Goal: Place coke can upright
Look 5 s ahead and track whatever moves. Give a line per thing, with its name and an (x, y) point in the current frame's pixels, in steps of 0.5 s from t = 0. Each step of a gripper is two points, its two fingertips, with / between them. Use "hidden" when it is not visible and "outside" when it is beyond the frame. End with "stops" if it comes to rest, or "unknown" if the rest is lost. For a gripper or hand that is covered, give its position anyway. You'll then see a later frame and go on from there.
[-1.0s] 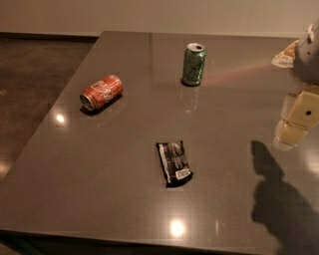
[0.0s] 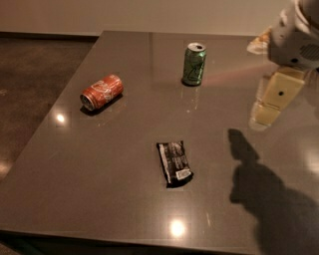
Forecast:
red coke can: (102, 93) (102, 93) (102, 93) (102, 93) (102, 93) (102, 93) (102, 93) (102, 93) (102, 93) (103, 91) (106, 85)
robot gripper: (257, 127)/(249, 49) (224, 103)/(213, 32) (196, 94)/(177, 29) (172, 91)/(147, 33) (154, 93)/(123, 43) (138, 97)/(101, 55) (126, 102)/(83, 67) (121, 104)/(80, 74) (115, 108)/(81, 83) (108, 106)/(89, 89) (108, 100)/(94, 83)

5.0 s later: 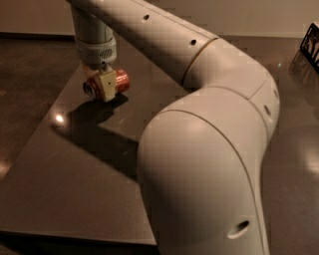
red coke can: (106, 85) (104, 81) (98, 84) (91, 83) (89, 80) (92, 78) (97, 78) (96, 77) (97, 78) (98, 83) (100, 87)
robot gripper: (108, 100)/(94, 83) (103, 95)/(92, 75) (93, 96)/(86, 73) (81, 90)/(81, 70) (76, 84)/(80, 66) (76, 80)/(83, 63) (81, 78)/(88, 62) (82, 76)/(90, 61) (83, 78)/(91, 63) (85, 83)/(93, 67) (86, 87)/(94, 70)

